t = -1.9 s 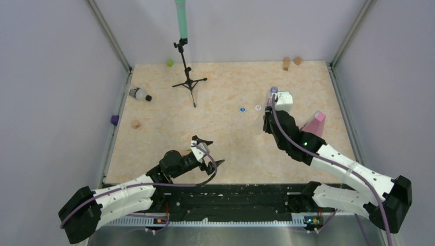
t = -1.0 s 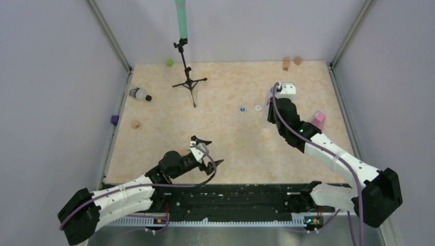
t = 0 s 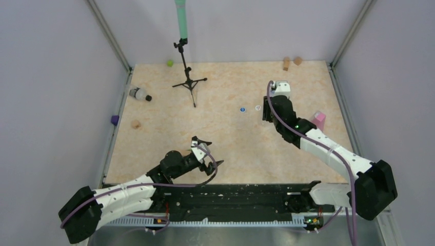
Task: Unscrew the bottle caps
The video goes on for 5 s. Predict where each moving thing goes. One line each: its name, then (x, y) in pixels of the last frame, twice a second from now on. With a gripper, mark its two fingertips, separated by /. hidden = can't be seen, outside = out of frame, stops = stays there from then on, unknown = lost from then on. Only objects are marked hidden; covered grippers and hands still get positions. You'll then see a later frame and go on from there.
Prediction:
clear Pepsi bottle with black cap: (140, 94) (140, 94) (140, 94) (140, 94) (140, 94) hidden hidden (140, 94) (139, 94) (146, 96) (166, 101)
robot's left gripper: (213, 143)/(223, 160) (212, 144)/(223, 160) (213, 144)/(223, 161) (205, 136)/(219, 150) (169, 102)/(189, 99) (139, 96)/(152, 84) (137, 95)/(148, 83) (131, 96)/(141, 85) (129, 99)/(139, 90) (138, 99)/(143, 93) (160, 103)/(165, 95)
robot's right gripper: (266, 108)/(275, 108) (264, 109)/(275, 108) (265, 108)/(276, 107) (263, 129)/(273, 129) (248, 150)/(257, 149) (244, 148)/(251, 147) (241, 149)/(248, 147) (241, 149)/(249, 147) (241, 149)/(248, 147) (239, 149)/(247, 147) (243, 149)/(250, 147)

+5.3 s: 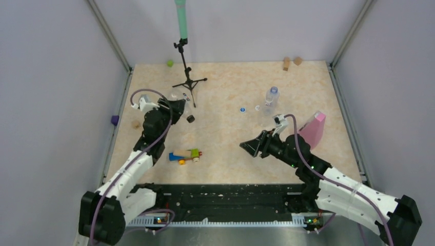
clear Pepsi bottle with black cap: (182, 106) (202, 132) (205, 132) (206, 132) (210, 134) (208, 132) (208, 132) (211, 135) (219, 144) (222, 156) (224, 160)
robot's left gripper: (179, 105)/(183, 99) (201, 132)/(204, 128) (204, 131)/(206, 128) (205, 131)/(207, 129) (209, 132)/(212, 130) (208, 130)/(210, 130) (207, 130)/(210, 129) (203, 132)/(209, 132) (194, 134)/(206, 138) (200, 135)/(212, 145) (213, 148)/(220, 161)
robot's right gripper: (241, 143)/(248, 142) (221, 154)/(228, 150) (214, 150)/(222, 146) (211, 149)/(218, 146) (210, 150)/(216, 149) (207, 151)/(213, 149) (207, 151)/(210, 150) (212, 154)/(215, 153) (227, 160)/(230, 157) (236, 170)/(238, 164) (240, 163)/(241, 158)

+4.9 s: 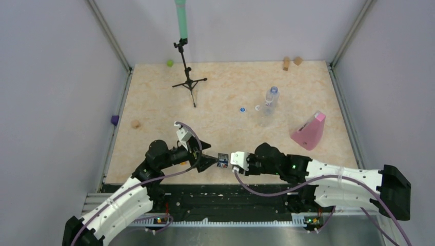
clear Pepsi bottle with black cap: (224, 160) (224, 160) (223, 160) (223, 159) (223, 155) (220, 148) (220, 152) (218, 157) (218, 158) (217, 160) (215, 162)
robot's left gripper: (212, 146)/(219, 158) (216, 151)/(222, 162) (219, 154)/(224, 165) (222, 156)/(226, 165) (221, 153)/(226, 162) (216, 146)/(222, 156) (217, 149)/(222, 160) (219, 153)/(222, 165) stops
robot's right gripper: (240, 166)/(241, 160) (241, 159)/(241, 153) (240, 156)/(239, 151) (240, 154)/(238, 150) (239, 153)/(240, 143) (237, 151)/(246, 137) (233, 150)/(241, 145) (233, 149)/(239, 147) (233, 150)/(235, 149) (230, 151)/(233, 149) (226, 152)/(229, 150)

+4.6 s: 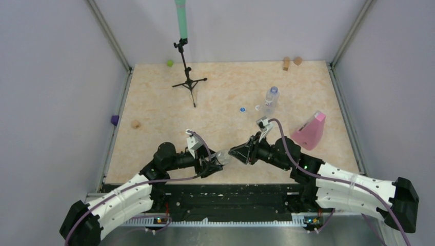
clear Pepsi bottle with black cap: (217, 160) (215, 162) (214, 163) (214, 164) (214, 164) (215, 165) (216, 166) (218, 168) (218, 169) (215, 167) (214, 165)

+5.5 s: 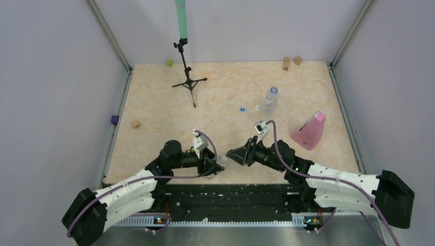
robot's left gripper: (222, 159)/(224, 167) (221, 163)/(224, 171) (222, 164)/(225, 173) (221, 165)/(224, 174) (223, 164)/(226, 173) (223, 162)/(226, 172) (223, 162)/(226, 172) (227, 169)/(228, 179) (227, 164)/(228, 174) (224, 164)/(226, 174) (222, 163)/(224, 173)
robot's right gripper: (227, 154)/(230, 152) (231, 160)/(238, 156) (234, 164)/(238, 161) (234, 163)/(237, 161) (234, 161)/(237, 159) (235, 160)/(236, 159) (234, 161)/(236, 158) (240, 170)/(240, 166) (241, 165)/(243, 157) (235, 157)/(239, 154) (233, 162)/(237, 160)

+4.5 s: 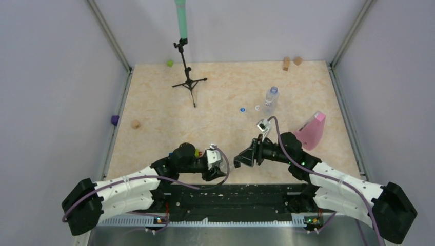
robot's right gripper: (235, 157)/(239, 154) (233, 162)/(237, 160) (234, 163)/(236, 161) (234, 166)/(235, 162) (234, 172)/(233, 167) (233, 161)/(237, 149) (230, 164)/(236, 158) (233, 167)/(236, 163) (235, 169)/(238, 166) stops

